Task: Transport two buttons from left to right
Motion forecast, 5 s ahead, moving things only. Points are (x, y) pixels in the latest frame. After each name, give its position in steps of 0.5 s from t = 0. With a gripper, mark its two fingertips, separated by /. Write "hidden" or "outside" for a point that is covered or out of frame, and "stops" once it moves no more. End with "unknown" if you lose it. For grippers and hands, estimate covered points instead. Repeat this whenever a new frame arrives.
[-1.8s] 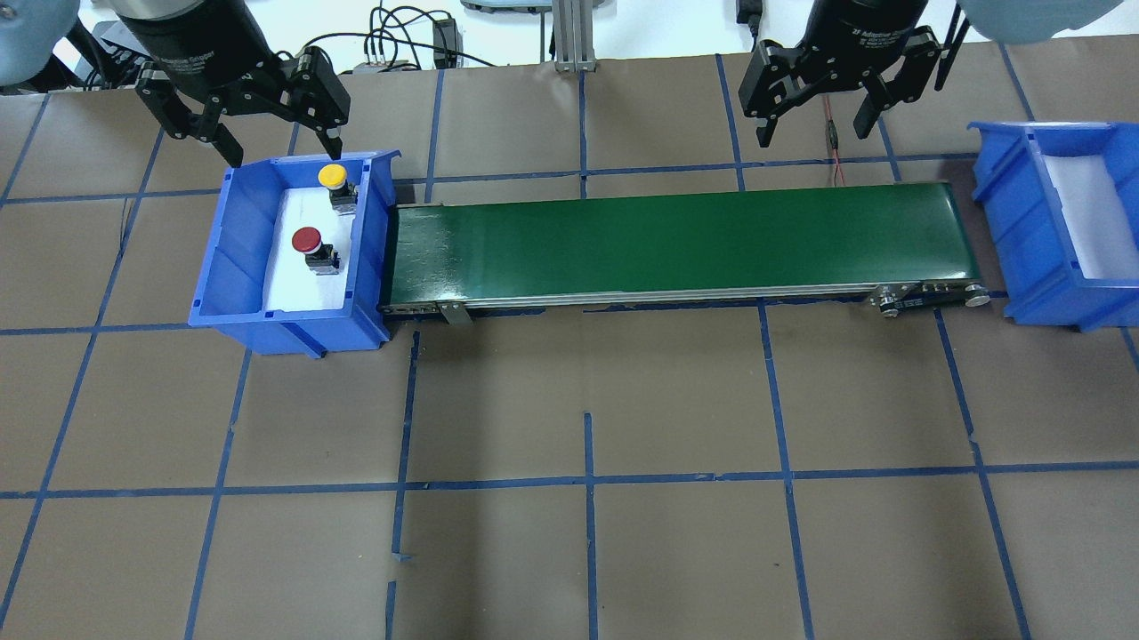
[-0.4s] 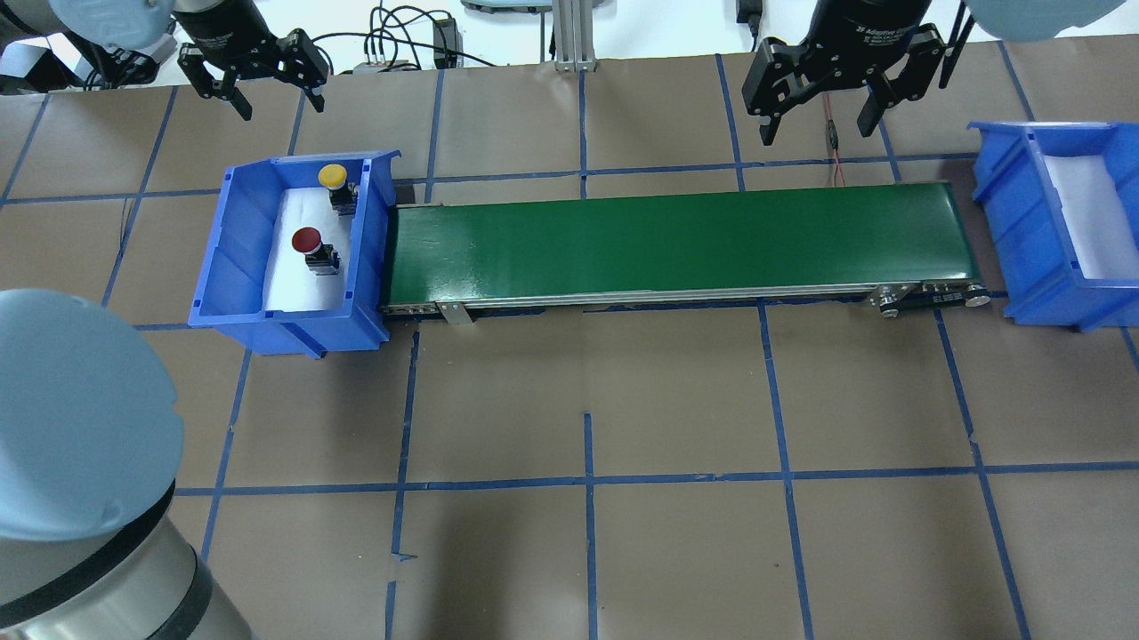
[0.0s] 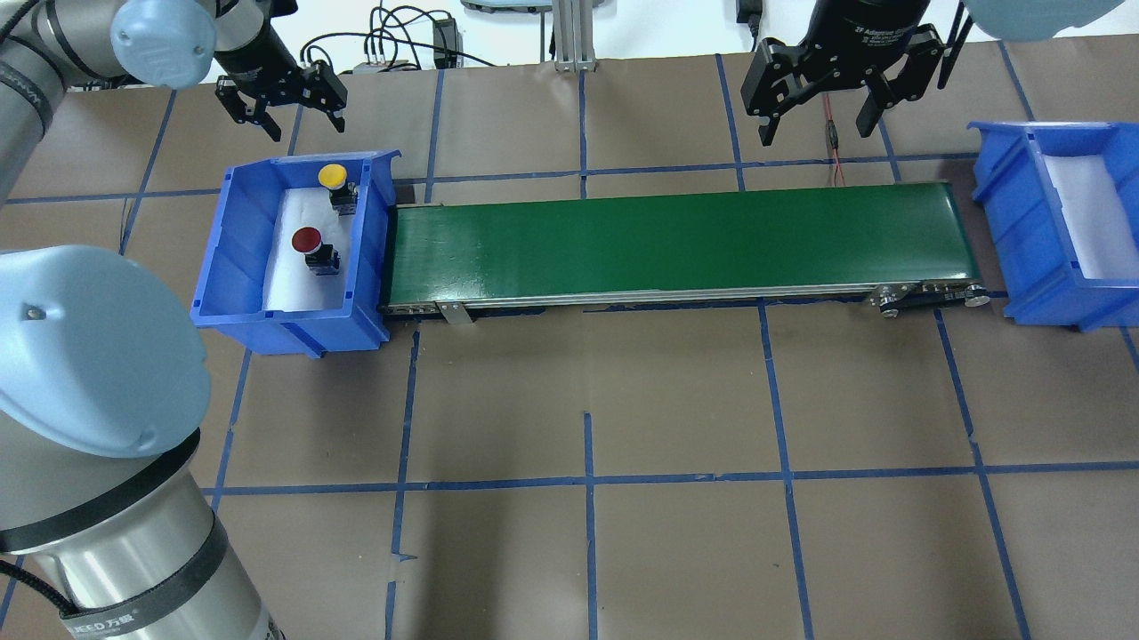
yellow push button: (336, 187) (336, 187) (336, 187) (335, 188) (328, 173) (352, 171) (388, 175) (420, 181) (439, 196) (458, 212) (474, 222)
robot's left gripper: (280, 134)/(338, 125) (297, 167)/(353, 155) (302, 184)/(354, 172) (318, 188)/(351, 180) (321, 178)/(344, 172) (298, 140)/(322, 134) (337, 124)/(364, 118) (412, 187)/(438, 183) (435, 212)/(460, 208) (451, 214)/(481, 209) (404, 157)/(471, 142)

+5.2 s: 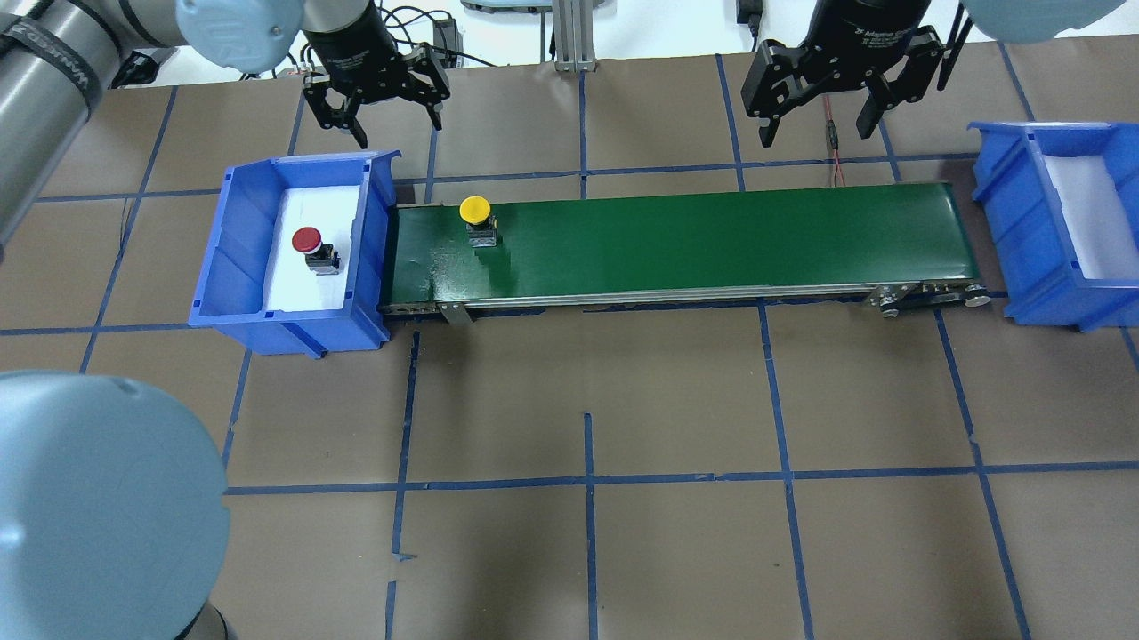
yellow push button: (479, 222) (489, 220) (498, 220) (507, 220) (517, 220) (526, 220) (535, 219) (545, 219) (554, 219) (563, 218) (574, 217)
red push button: (315, 251) (315, 251) (315, 251) (315, 251) (316, 250) (316, 245) (311, 210) (328, 158) (413, 173) (469, 204) (472, 226)
robot's left gripper: (365, 141)/(433, 124) (299, 158)/(364, 144) (275, 192)/(335, 182) (270, 236)/(329, 224) (277, 254)/(332, 239) (308, 251)/(333, 243) (291, 219)/(316, 212) (313, 156)/(341, 152) (407, 179)/(434, 174) (460, 209)/(486, 201) (461, 232)/(486, 224)

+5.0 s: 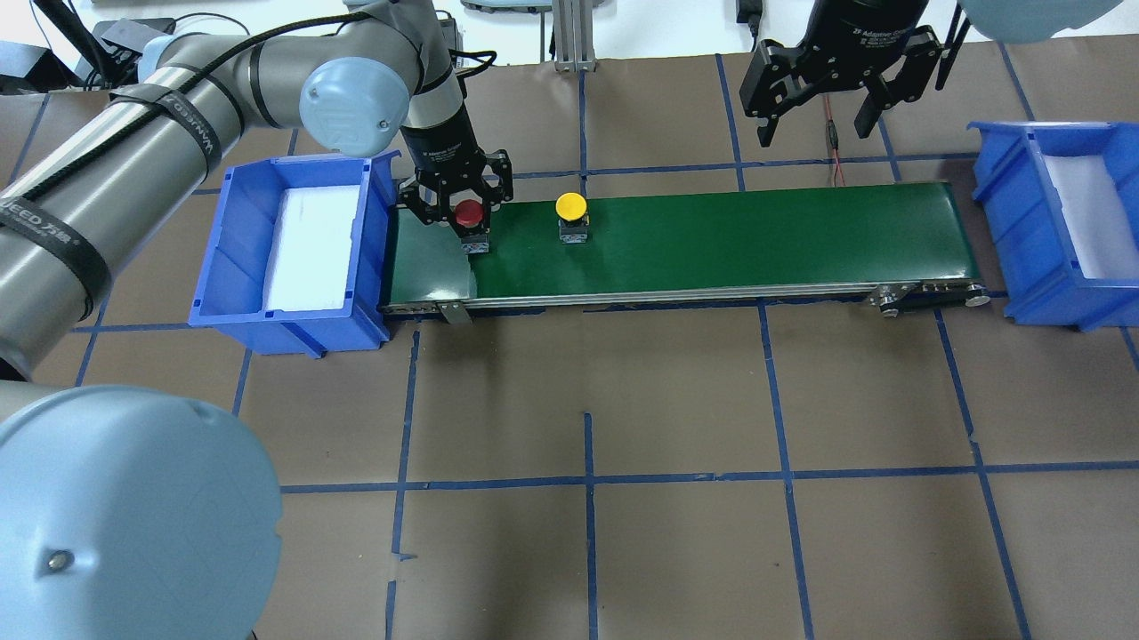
yellow push button: (573, 217) (581, 217) (590, 217) (599, 217) (608, 217) (618, 216) (629, 215) (638, 215) (648, 215) (658, 215) (667, 215)
red push button: (472, 226) (472, 232) (480, 232) (489, 232) (498, 231) (508, 231) (518, 231) (526, 229) (536, 229) (546, 229) (555, 229)
robot's left gripper: (461, 231)/(486, 224) (456, 233)/(487, 224) (410, 199)/(475, 176) (336, 169)/(410, 150) (281, 183)/(368, 173) (275, 189)/(366, 179) (270, 196)/(362, 186) (260, 195)/(353, 186) (239, 196)/(335, 193) (235, 204)/(332, 200) (233, 204)/(331, 199)
robot's right gripper: (766, 141)/(855, 133) (766, 141)/(856, 133) (766, 141)/(856, 133) (766, 141)/(855, 133) (765, 141)/(855, 133) (767, 139)/(857, 129) (775, 146)/(865, 131) (821, 158)/(910, 133) (848, 161)/(927, 129) (905, 157)/(955, 112) (920, 174)/(930, 121)

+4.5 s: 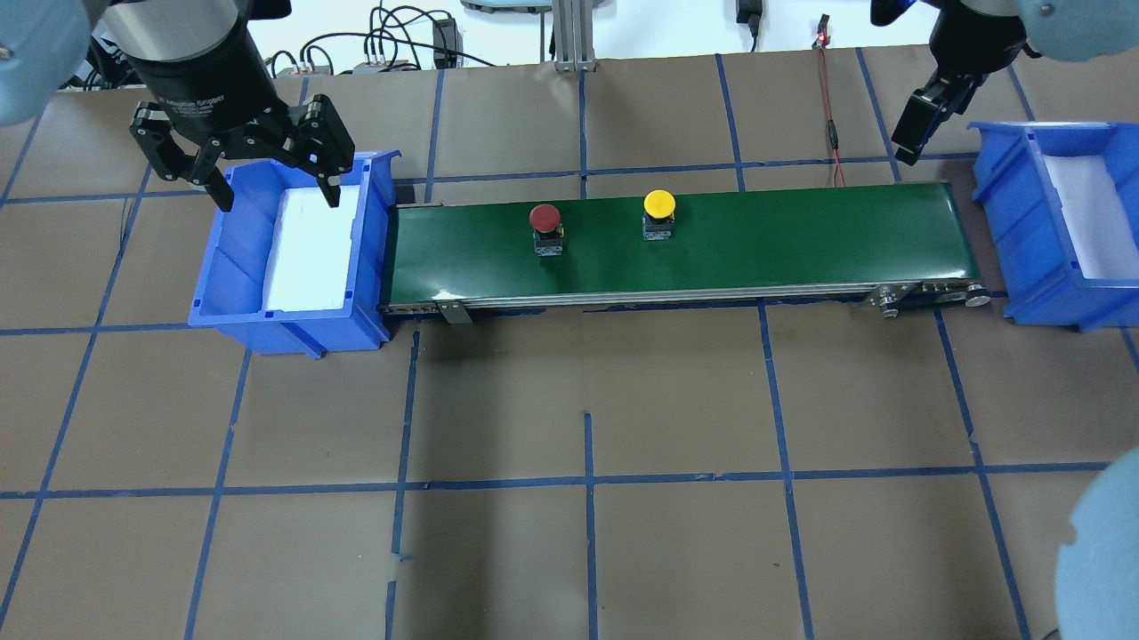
yellow push button: (658, 215) (668, 215) (678, 214) (688, 213) (696, 213) (705, 213) (715, 212) (726, 212) (736, 211) (746, 210) (755, 210)
red push button: (546, 229) (556, 229) (566, 228) (575, 228) (584, 228) (593, 228) (604, 228) (613, 227) (624, 226) (634, 226) (643, 226)
robot's right gripper: (906, 159)/(954, 112) (920, 176)/(928, 122) (919, 212)/(903, 161) (913, 231)/(897, 181) (864, 231)/(848, 180) (869, 224)/(854, 170) (882, 227)/(869, 170) (871, 229)/(859, 172) (870, 236)/(853, 182) stops

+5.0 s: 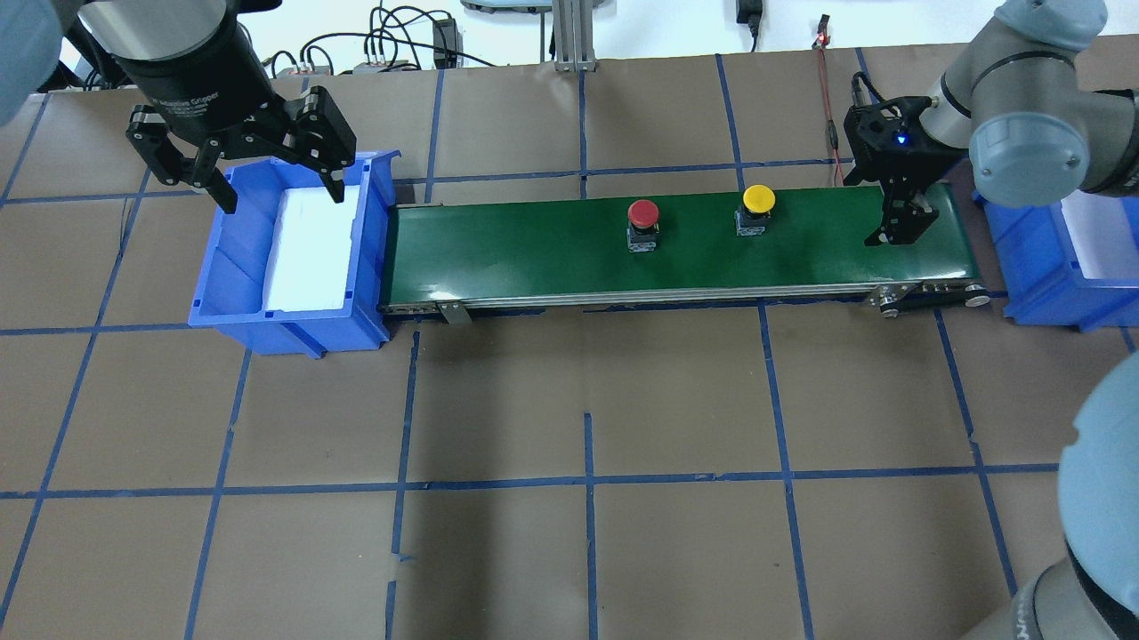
yellow push button: (755, 210) (765, 210) (775, 210) (785, 209) (796, 208) (806, 207) (816, 207) (826, 206) (838, 205) (848, 204) (858, 204)
red push button: (643, 226) (653, 225) (663, 224) (673, 224) (684, 224) (694, 223) (704, 223) (714, 222) (724, 222) (735, 221) (746, 220)
robot's right gripper: (870, 242)/(851, 186) (870, 241)/(851, 186) (877, 241)/(859, 185) stops

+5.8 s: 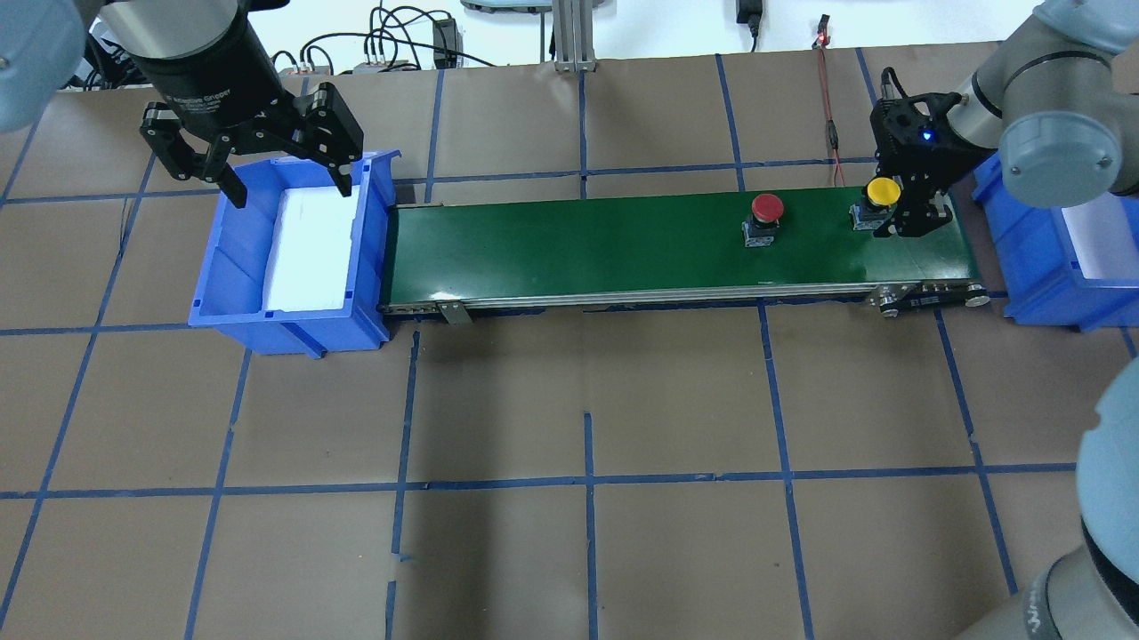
yellow push button: (876, 203) (897, 178) (919, 153) (984, 164) (1048, 175) (1113, 186) (1116, 203) (1113, 214) stops
red push button: (763, 220) (773, 220) (783, 219) (794, 218) (805, 218) (816, 217) (825, 217) (835, 216) (847, 215) (856, 215) (861, 213)
robot's right gripper: (882, 237)/(869, 189) (888, 222)/(882, 201) (916, 175)/(910, 153) (1018, 144)/(1013, 121) (1104, 153)/(1096, 131) (1125, 196)/(1116, 175) (1117, 226)/(1107, 206) (1127, 235)/(1103, 191) (1093, 197)/(1058, 143) (1024, 186)/(992, 133) (961, 216)/(940, 165)

